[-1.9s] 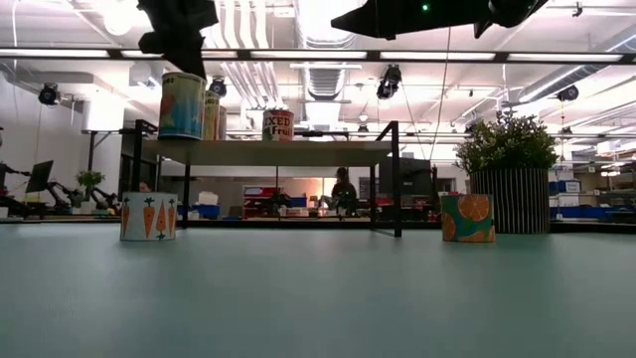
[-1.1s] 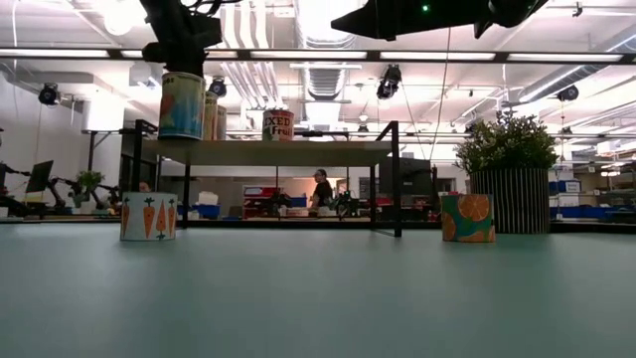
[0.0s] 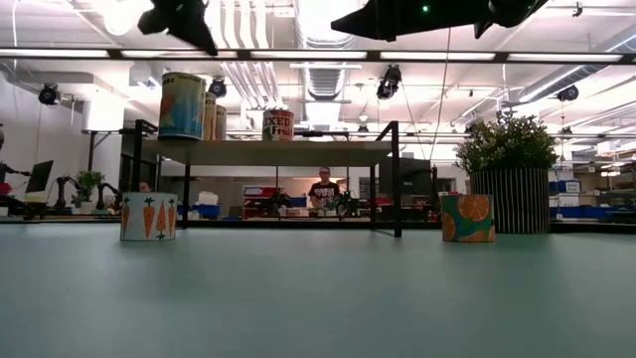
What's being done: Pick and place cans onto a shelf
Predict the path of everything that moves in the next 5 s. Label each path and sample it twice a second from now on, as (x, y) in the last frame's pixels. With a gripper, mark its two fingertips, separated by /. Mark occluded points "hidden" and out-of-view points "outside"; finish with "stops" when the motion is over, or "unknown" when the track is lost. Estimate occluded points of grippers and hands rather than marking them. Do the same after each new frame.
robot's left gripper: (216, 56)/(216, 56) outside outside outside (180, 48)/(180, 48) (131, 104)/(131, 104) (149, 133)/(152, 132) (109, 163)/(146, 160) (126, 182)/(172, 172) (126, 194)/(173, 188) (127, 202)/(168, 200)

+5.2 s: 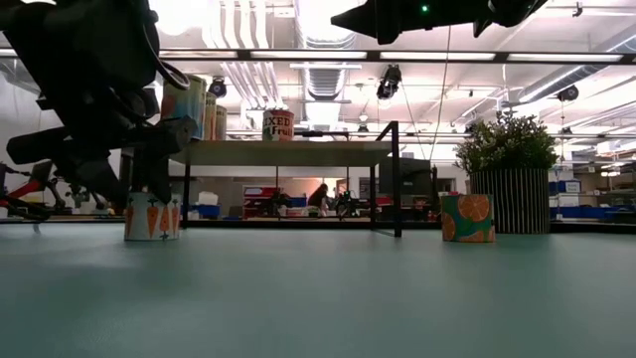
white carrot-print can: (152, 217) (156, 212) (163, 199) (165, 199) (163, 199) (200, 156) (255, 86) (291, 78) (309, 102) (322, 120) (322, 119)
robot's left gripper: (129, 203)/(165, 201) (129, 199)/(163, 196) (139, 186)/(172, 181) (141, 184)/(174, 179) (139, 185)/(171, 180) (173, 142)/(202, 133) (234, 63)/(257, 48) (274, 61)/(296, 57) (303, 93)/(323, 87) (307, 108)/(328, 104) (306, 108)/(328, 104)
robot's right gripper: (331, 19)/(331, 19) (331, 20)/(331, 20) (331, 21)/(331, 21) (331, 24)/(332, 24) (333, 24)/(333, 24) (343, 20)/(343, 20) (370, 30)/(370, 30) (381, 30)/(381, 30) (384, 37)/(384, 37) stops

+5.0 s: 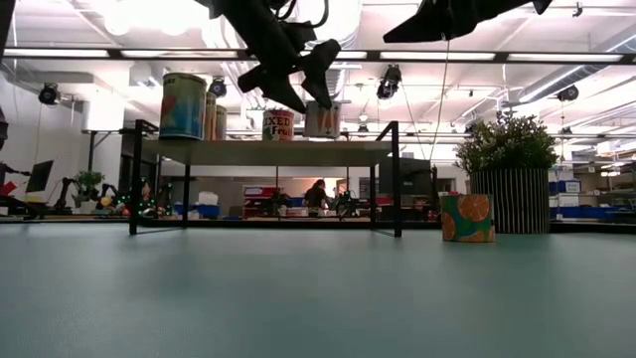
white carrot-print can: (322, 119) (320, 129) (320, 129) (320, 129) (320, 129) (320, 129) (320, 129) (323, 131) (331, 135) stops
robot's left gripper: (306, 108)/(328, 104) (307, 105)/(330, 101) (327, 46)/(342, 41) outside outside outside outside outside stops
robot's right gripper: (384, 37)/(384, 37) (384, 37)/(384, 37) (384, 42)/(384, 42) (378, 45)/(378, 45) (361, 59)/(361, 60) (324, 88)/(324, 88) (313, 111)/(314, 111) (318, 127)/(318, 127) (328, 133)/(328, 133) (325, 108)/(325, 108) (348, 65)/(348, 65)

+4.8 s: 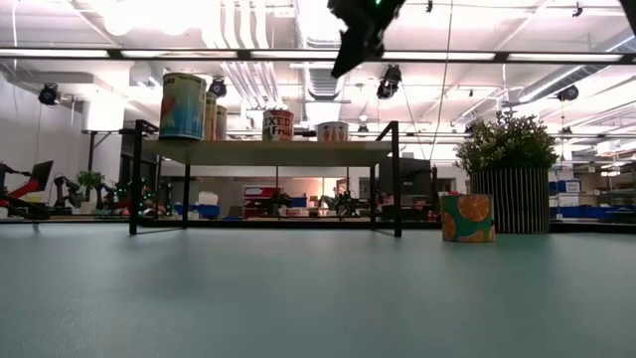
green orange-print can: (468, 218) (468, 218) (468, 218) (467, 216) (465, 214) (464, 213) (463, 214) (462, 218) (462, 218) (460, 218) (448, 138)
robot's right gripper: (333, 77)/(333, 78) (388, 73)/(388, 73) (475, 160)/(475, 160) (480, 178)/(480, 178) (467, 177)/(470, 182) (468, 193)/(465, 196) (467, 192)/(464, 194) (469, 190)/(466, 191) (473, 202)/(470, 201) (473, 206)/(469, 206) (455, 126)/(454, 132)

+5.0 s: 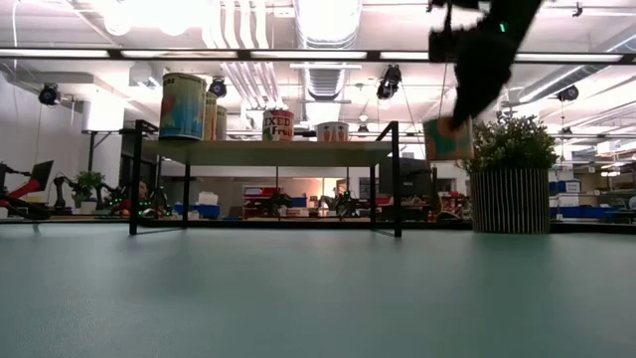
green orange-print can: (448, 138) (386, 59) (343, 101) (340, 126) stops
robot's right gripper: (455, 126)/(454, 132) (388, 49)/(393, 60) (341, 110)/(348, 117) (340, 119)/(349, 125) (335, 116)/(346, 124) (332, 113)/(343, 123) (325, 74)/(335, 86) (289, 58)/(299, 69) (276, 89)/(276, 89) (276, 104)/(276, 104) (272, 120)/(272, 120)

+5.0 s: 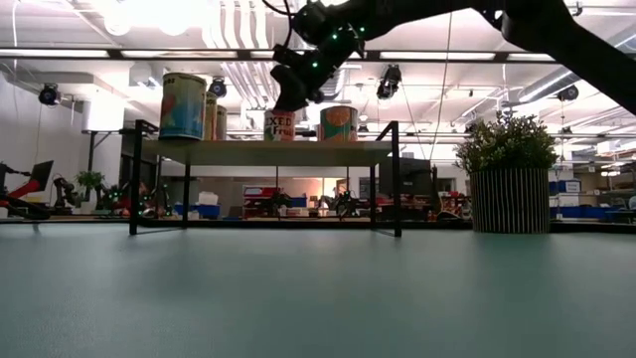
mixed fruit can: (279, 129) (275, 124) (273, 120) stops
robot's right gripper: (272, 120)/(272, 120) (268, 116)/(268, 116) (262, 105)/(263, 105) (268, 107)/(268, 107) (267, 88)/(267, 88) (290, 42)/(290, 43) (344, 40)/(344, 40) (455, 46)/(455, 46) outside outside outside

